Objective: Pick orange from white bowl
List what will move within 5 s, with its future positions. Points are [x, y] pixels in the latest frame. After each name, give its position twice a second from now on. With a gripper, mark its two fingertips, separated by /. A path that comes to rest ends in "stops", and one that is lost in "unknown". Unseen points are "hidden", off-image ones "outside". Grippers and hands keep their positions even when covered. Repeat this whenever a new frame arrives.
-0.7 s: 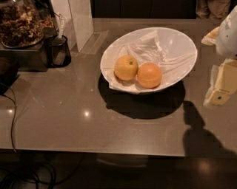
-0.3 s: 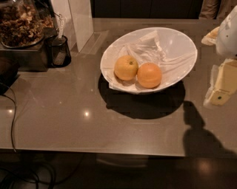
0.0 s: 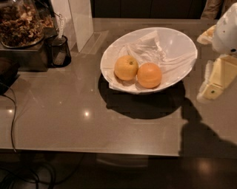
robot gripper: [201, 99]/[198, 40] [176, 80]/[176, 32] [166, 73]/[169, 32] [164, 72]/[167, 36] [158, 71]/[161, 46] [153, 71]/[155, 55] [152, 77]/[154, 53] [151, 79]/[153, 54] [150, 80]/[152, 57] [148, 80]/[151, 61] [148, 83]/[152, 64]

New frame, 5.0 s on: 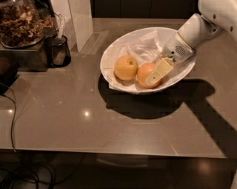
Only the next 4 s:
deep orange-colored orange: [150, 75] [151, 75] [152, 74] [152, 73] [153, 73] [151, 66] [150, 56] [150, 48] [150, 47]
robot gripper: [148, 83]/[152, 64] [148, 84]/[153, 64] [148, 84]/[154, 64] [149, 83]/[155, 63] [150, 82]/[156, 62] [148, 77]/[155, 54] [148, 69]/[153, 42] [148, 63]/[153, 33] [149, 62]/[154, 31]

